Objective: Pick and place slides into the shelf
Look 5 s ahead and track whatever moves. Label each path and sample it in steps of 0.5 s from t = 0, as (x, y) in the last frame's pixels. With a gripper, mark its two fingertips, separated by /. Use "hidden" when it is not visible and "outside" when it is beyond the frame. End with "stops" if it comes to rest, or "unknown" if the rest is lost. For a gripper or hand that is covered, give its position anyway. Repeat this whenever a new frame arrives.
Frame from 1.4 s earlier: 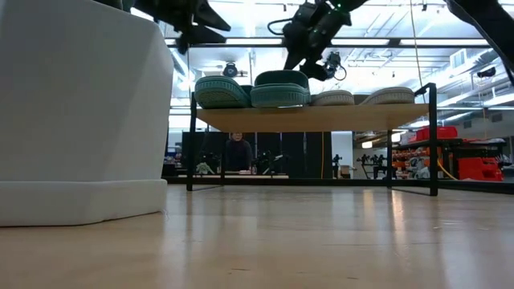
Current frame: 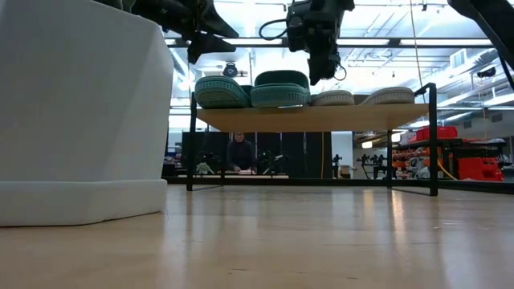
teal slide sandal: (280, 90) (280, 90) (280, 90) (276, 90) (269, 89) (263, 90) stops
teal slide sandal: (224, 93) (224, 93) (224, 93) (220, 93) (213, 94) (208, 94) stops
white slide sandal: (331, 100) (331, 100) (331, 100) (327, 99) (320, 99) (314, 99) stops
white slide sandal: (385, 97) (385, 97) (385, 97) (381, 97) (374, 97) (369, 97) stops
wooden shelf with black metal frame: (312, 135) (312, 135) (312, 135) (308, 135) (302, 135) (296, 135) stops
robot's right gripper: (313, 77)/(313, 84) (318, 86)/(318, 86) (326, 100)/(326, 100) (314, 95)/(314, 95) (303, 92)/(303, 92) (295, 90)/(295, 90) (302, 92)/(302, 94) (310, 71)/(310, 74) (289, 60)/(289, 63) (309, 76)/(308, 78) (317, 95)/(313, 95)

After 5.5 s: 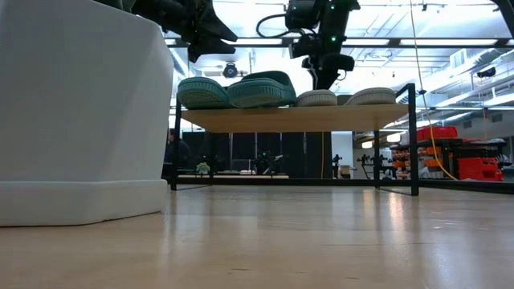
teal slide sandal: (262, 91) (263, 89) (258, 89) (252, 90) (247, 90) (247, 90) (247, 90) (247, 90) (247, 90) (258, 73) (268, 56)
robot's right gripper: (318, 102)/(317, 102) (323, 92)/(323, 92) (317, 92)/(317, 92) (309, 94)/(309, 94) (311, 94)/(309, 94) (313, 91)/(308, 92) (285, 53)/(284, 60) (270, 72)/(271, 83) (263, 85)/(263, 97) (261, 93)/(261, 100) (263, 75)/(263, 77)

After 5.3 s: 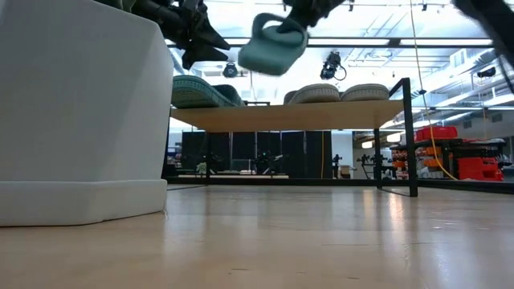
teal slide sandal: (274, 46) (273, 19) (255, 3) (253, 1) (251, 0) (246, 0) (239, 0) (240, 0) (240, 0) stops
robot's left gripper: (228, 61)/(231, 51) (229, 49)/(232, 38) (230, 29)/(234, 18) (223, 25)/(228, 11) (220, 26)/(225, 12) (219, 25)/(224, 10) (218, 24)/(224, 6) (221, 14)/(225, 1) (223, 4)/outside (210, 6)/(210, 1) outside
robot's right gripper: (277, 33)/(277, 35) (298, 1)/(299, 2) outside outside outside outside outside outside outside outside outside

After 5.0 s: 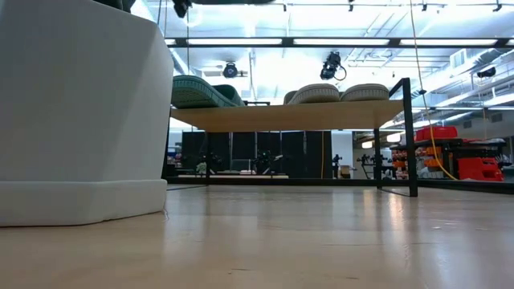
teal slide sandal: (244, 0) (254, 28) (255, 37) (256, 46) (259, 53) (267, 50) (276, 47) (281, 45) (282, 45) (282, 44) (272, 56)
robot's left gripper: outside (217, 28)/(215, 23) (218, 31)/(216, 26) (222, 45)/(221, 40) (225, 43)/(223, 39) (229, 45)/(227, 41) (223, 33)/(225, 28) (214, 34)/(216, 30) (217, 33)/(219, 29) stops
robot's right gripper: outside outside/(294, 3) outside/(265, 17) (242, 2)/(243, 25) (234, 16)/(239, 36) (230, 33)/(232, 38) (250, 37)/(253, 41) (270, 40)/(273, 44) (328, 26)/(332, 29) (289, 50)/(291, 56) (255, 63)/(259, 69)

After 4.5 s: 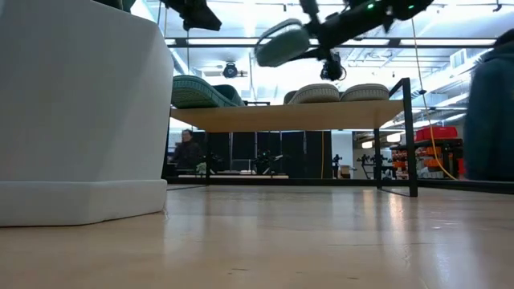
teal slide sandal: (282, 44) (272, 56) (263, 67) (256, 76) (262, 77) (265, 82) (265, 86) (263, 88) (258, 87) stops
robot's right gripper: (289, 50)/(291, 56) (255, 63)/(259, 69) (261, 76)/(265, 81) (263, 78)/(267, 83) (257, 72)/(267, 84) (258, 70)/(272, 86) (268, 69)/(281, 81) (301, 60)/(304, 62) (290, 75)/(290, 75) (289, 79)/(289, 80) (280, 71)/(280, 71)

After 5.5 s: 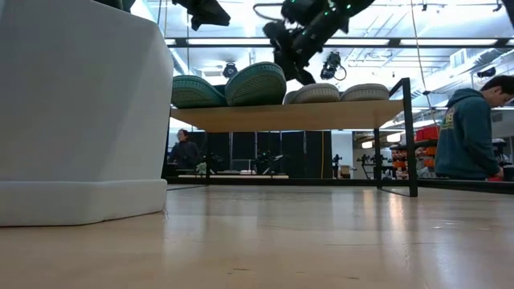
robot's left gripper: (228, 26)/(230, 21) (228, 26)/(230, 21) (228, 26)/(230, 21) (230, 25)/(231, 20) (233, 28)/(234, 23) (233, 28)/(234, 23) (233, 28)/(234, 23) (233, 28)/(234, 23) (240, 19)/(241, 15) (264, 15)/(264, 15) (237, 7)/(237, 7)
robot's right gripper: (266, 84)/(266, 84) (264, 104)/(264, 104) (266, 93)/(266, 93) (278, 98)/(278, 98) (276, 96)/(276, 96) (279, 105)/(279, 105) (277, 111)/(277, 111) (274, 92)/(275, 92) (305, 60)/(305, 60) (358, 51)/(358, 51) (362, 54)/(362, 54)

